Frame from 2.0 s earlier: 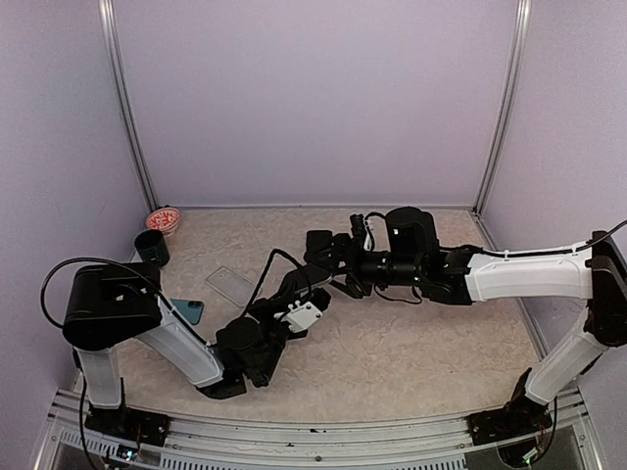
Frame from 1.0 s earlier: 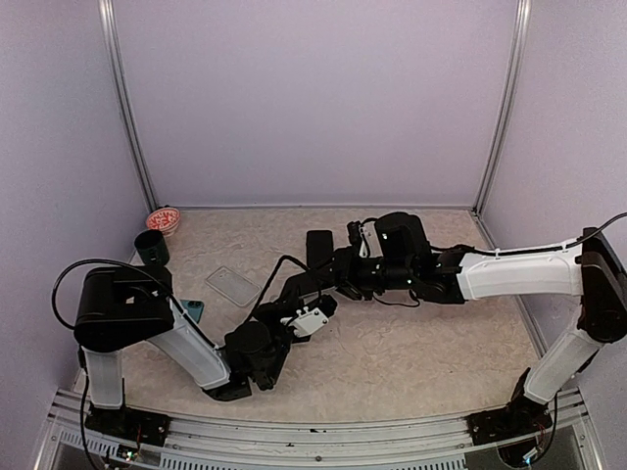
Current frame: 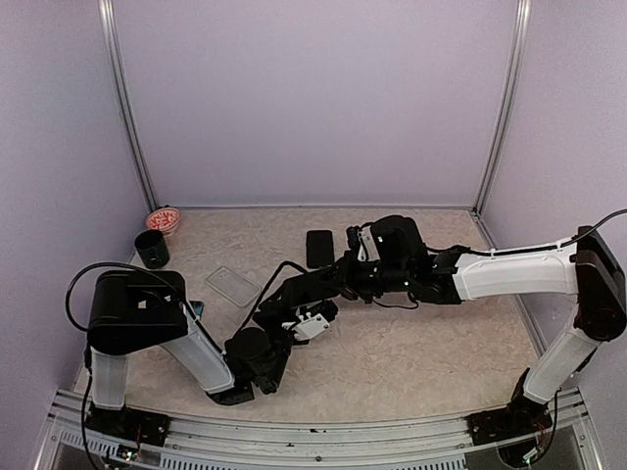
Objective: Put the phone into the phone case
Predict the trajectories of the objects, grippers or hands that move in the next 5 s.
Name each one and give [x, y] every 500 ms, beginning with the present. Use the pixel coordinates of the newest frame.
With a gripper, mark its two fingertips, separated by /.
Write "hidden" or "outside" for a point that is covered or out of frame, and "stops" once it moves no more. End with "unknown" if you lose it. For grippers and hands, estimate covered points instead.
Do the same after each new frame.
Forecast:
black smartphone: [311, 287] [335, 257] [358, 250] [377, 247] [379, 249] [380, 249] [382, 248] [384, 247] [392, 244] [403, 240] [392, 251]
clear phone case with white ring: hidden hidden hidden [278, 324] [278, 324] [278, 324] [280, 325] [288, 323] [302, 316] [308, 310] [308, 308]
robot's left gripper: [289, 284]/[302, 298] [278, 278]/[307, 304] [265, 261]/[306, 286] [255, 276]/[296, 288] [247, 299]/[283, 298] [254, 319]/[287, 315] [255, 337]/[288, 335] [273, 340]/[305, 340] [305, 334]/[336, 334] [319, 320]/[350, 320] [271, 263]/[302, 256]
robot's right gripper: [317, 278]/[320, 280] [340, 253]/[341, 255] [366, 239]/[368, 240] [384, 240]/[386, 242] [385, 242]/[387, 243] [386, 243]/[388, 244] [387, 242]/[389, 243] [388, 241]/[390, 242] [399, 236]/[401, 237] [412, 230]/[414, 231] [399, 240]/[401, 242]

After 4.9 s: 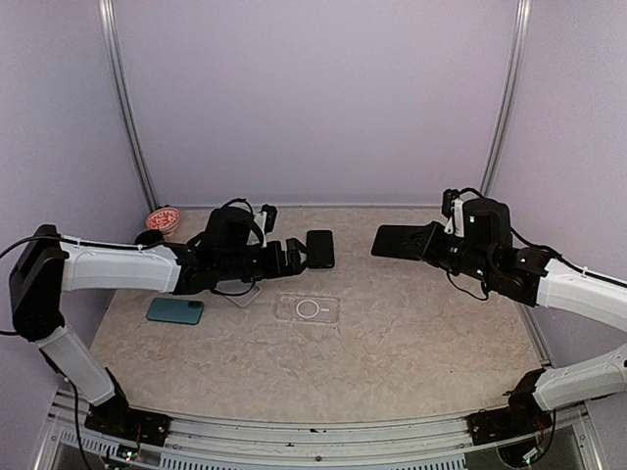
black smartphone: [403, 242] [364, 273] [344, 278] [329, 283] [322, 288] [318, 291] [315, 296] [312, 297] stops
robot's left gripper: [284, 264]/[315, 258] [266, 278]/[297, 271] [266, 281]/[296, 274] [270, 287]/[298, 279] [270, 296]/[299, 288] [272, 301]/[300, 293] stops
robot's right gripper: [408, 235]/[410, 236] [370, 266]/[371, 267] [349, 269]/[351, 271] [334, 275]/[336, 277] [326, 281]/[327, 283] [323, 284]/[324, 285] [318, 290]/[320, 291] [317, 290]/[318, 292] [312, 291]/[314, 292] stops

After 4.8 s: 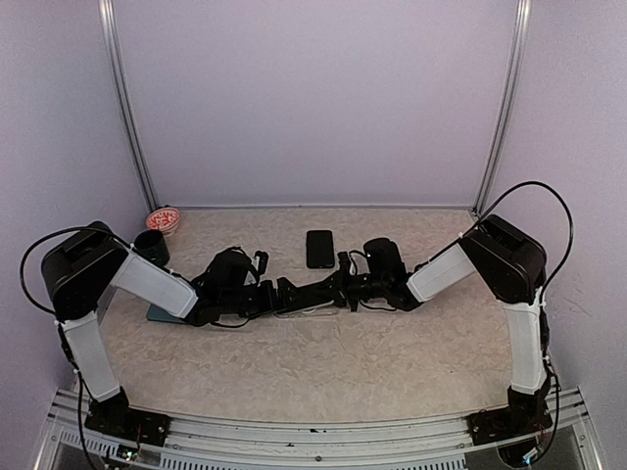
robot's left gripper: [276, 304]/[302, 295] [276, 304]/[303, 295] [276, 305]/[303, 296] [278, 310]/[304, 300] [287, 310]/[306, 300] [290, 310]/[304, 301] [291, 311]/[304, 303] [292, 310]/[300, 304] stops

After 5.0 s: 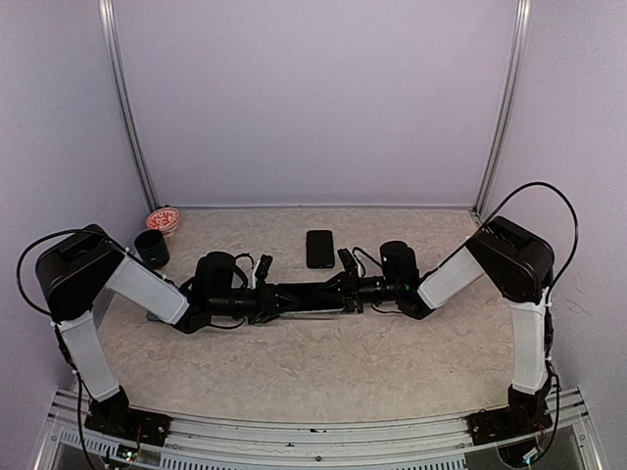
black smartphone: [311, 298] [311, 298] [310, 299] [307, 297] [304, 293] [301, 285] [302, 279] [306, 280] [310, 284] [314, 287] [315, 292]
clear phone case with white ring: [309, 304] [309, 304] [308, 305] [306, 302] [303, 297] [300, 289] [301, 282] [305, 282] [309, 285] [313, 288] [314, 294]
robot's left gripper: [296, 307]/[300, 303] [296, 307]/[300, 304] [294, 305]/[297, 303] [293, 300]/[295, 298] [287, 293]/[289, 291] [282, 287]/[284, 285] [285, 280]/[285, 279] [288, 282]/[287, 280] [293, 286]/[293, 284] [299, 290]/[298, 288] [300, 294]/[299, 291]
robot's right gripper: [314, 293]/[317, 299] [315, 296]/[320, 303] [316, 295]/[322, 306] [321, 291]/[328, 302] [329, 291]/[337, 301] [335, 294]/[342, 302] [336, 295]/[337, 300] [346, 299]/[339, 300] [349, 301]/[342, 302] [347, 303]/[343, 303] [344, 304]/[342, 306]

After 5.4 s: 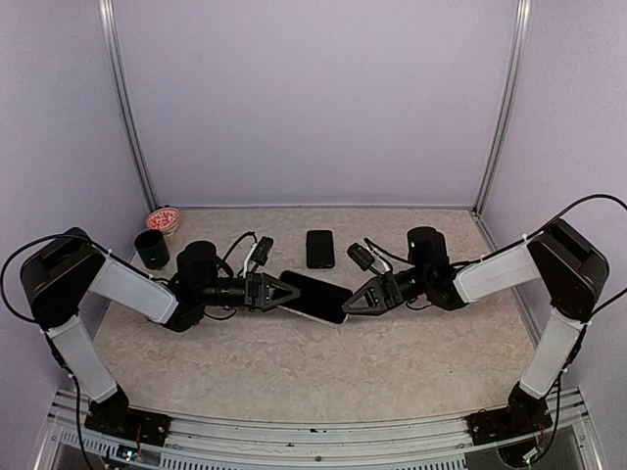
black smartphone: [315, 298] [315, 302] [315, 301] [315, 299] [314, 302] [322, 322] [326, 340] [326, 342] [326, 336] stops
clear phone case with white ring: [313, 300] [313, 303] [315, 302] [315, 299] [314, 303] [322, 323] [326, 340] [326, 342] [326, 336] stops
robot's left gripper: [297, 296]/[299, 293] [298, 298]/[299, 296] [300, 298]/[300, 297] [299, 294]/[299, 294] [299, 296]/[299, 296] [309, 319]/[309, 318] [312, 333]/[313, 333] [312, 331]/[313, 331] [311, 324]/[311, 325] stops
robot's right gripper: [343, 309]/[342, 311] [344, 314]/[343, 315] [345, 315]/[344, 316] [345, 309]/[343, 312] [348, 302]/[346, 305] [349, 300]/[345, 303] [332, 317]/[327, 319] [328, 327]/[327, 327] stops

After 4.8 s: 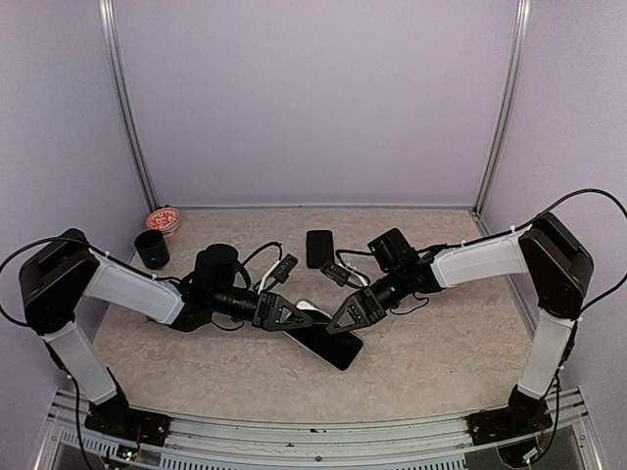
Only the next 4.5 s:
black smartphone: [324, 335] [324, 335] [323, 327] [315, 311] [311, 306] [308, 302] [304, 295] [300, 288] stops
clear phone case with white ring: [324, 335] [324, 335] [323, 327] [315, 311] [311, 306] [308, 302] [304, 295] [300, 288] stops
robot's left gripper: [311, 322]/[311, 323] [313, 326]/[313, 326] [311, 318]/[311, 318] [300, 304]/[300, 304] [296, 296]/[296, 296] [295, 295]/[295, 295] [292, 290]/[292, 289] [285, 281]/[285, 281] stops
robot's right gripper: [329, 330]/[328, 330] [329, 331]/[328, 331] [341, 309]/[340, 310] [350, 306]/[348, 308] [345, 305]/[342, 306] [343, 307]/[342, 307] [341, 304]/[341, 305] [334, 306]/[333, 308] [326, 308]/[325, 311] [324, 308]/[324, 309]

